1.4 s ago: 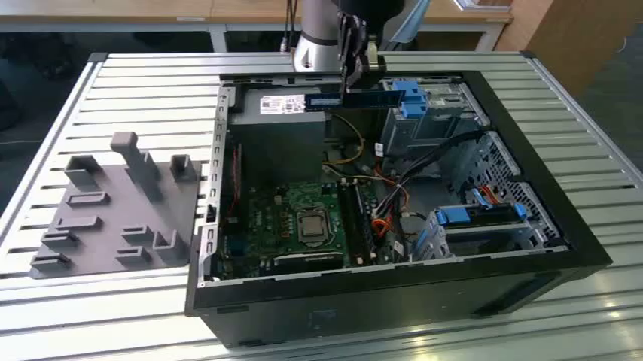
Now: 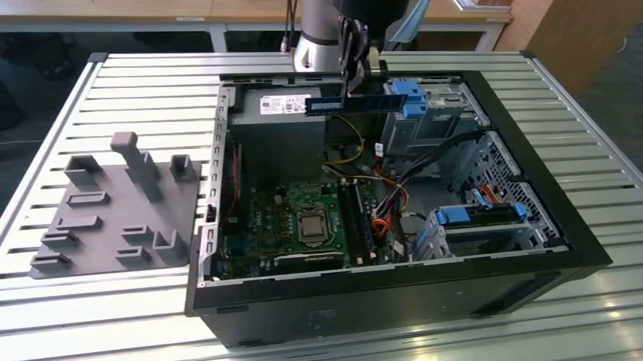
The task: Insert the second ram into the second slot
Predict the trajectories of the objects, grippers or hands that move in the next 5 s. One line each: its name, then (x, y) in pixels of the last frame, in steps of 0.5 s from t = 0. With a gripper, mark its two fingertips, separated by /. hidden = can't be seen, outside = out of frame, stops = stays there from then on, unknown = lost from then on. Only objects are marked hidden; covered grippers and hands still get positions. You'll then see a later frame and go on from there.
blue RAM stick: (355, 104) (355, 106) (355, 107) (356, 108) (356, 109) (357, 109) (357, 110) (357, 114) (359, 120) stops
gripper: (348, 117)/(348, 119) (348, 119)/(349, 121) (349, 119)/(349, 121) (349, 120)/(349, 122) (349, 120)/(349, 122) (349, 121)/(349, 123) (350, 121)/(349, 123) (350, 123)/(349, 125) (351, 131)/(351, 133) stops

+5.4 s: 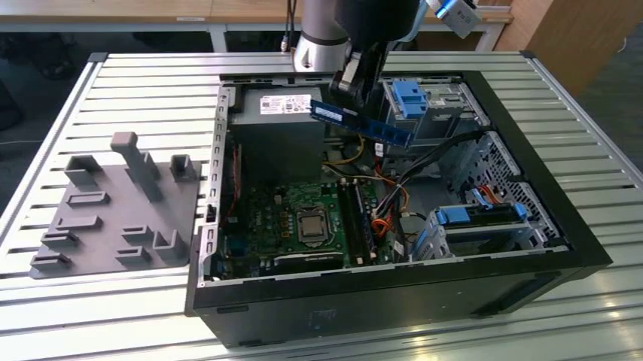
blue RAM stick: (360, 123) (360, 125) (360, 126) (359, 128) (359, 129) (358, 131) (357, 132) (357, 135) (356, 139) stops

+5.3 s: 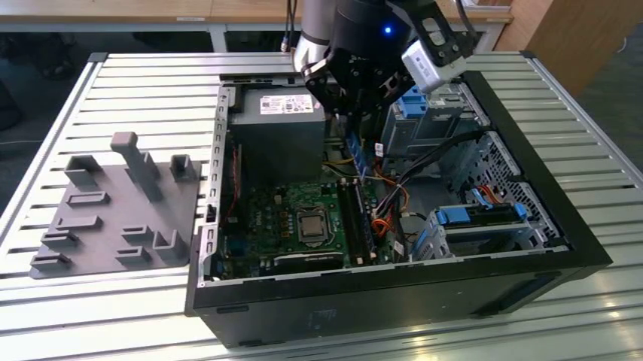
blue RAM stick: (353, 143) (354, 150) (356, 157) (356, 162) (356, 165) (357, 170) (357, 174) (357, 178) (358, 183) (357, 187) (357, 191)
gripper: (351, 144)/(348, 144) (351, 148)/(348, 148) (355, 152)/(352, 152) (354, 155)/(351, 155) (354, 159)/(351, 159) (353, 164)/(351, 164) (354, 164)/(351, 164) (354, 169)/(352, 170) (356, 174)/(353, 174) (355, 179)/(353, 179) (354, 182)/(352, 182)

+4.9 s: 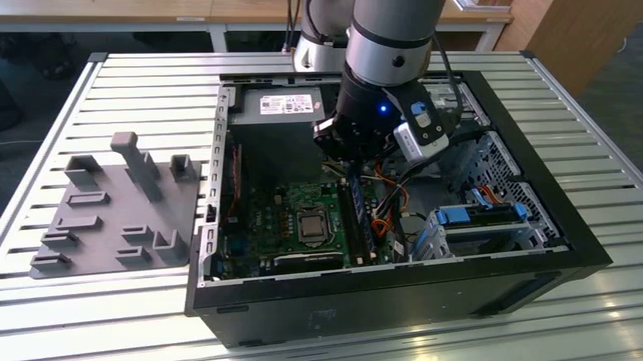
blue RAM stick: (357, 191) (357, 191) (357, 193) (358, 197) (358, 200) (359, 204) (360, 208) (360, 209) stops
gripper: (354, 182)/(352, 182) (354, 182)/(352, 182) (355, 184)/(352, 185) (355, 188)/(352, 188) (355, 192)/(353, 192) (356, 197)/(353, 197) (356, 202)/(354, 202) (356, 203)/(354, 204) stops

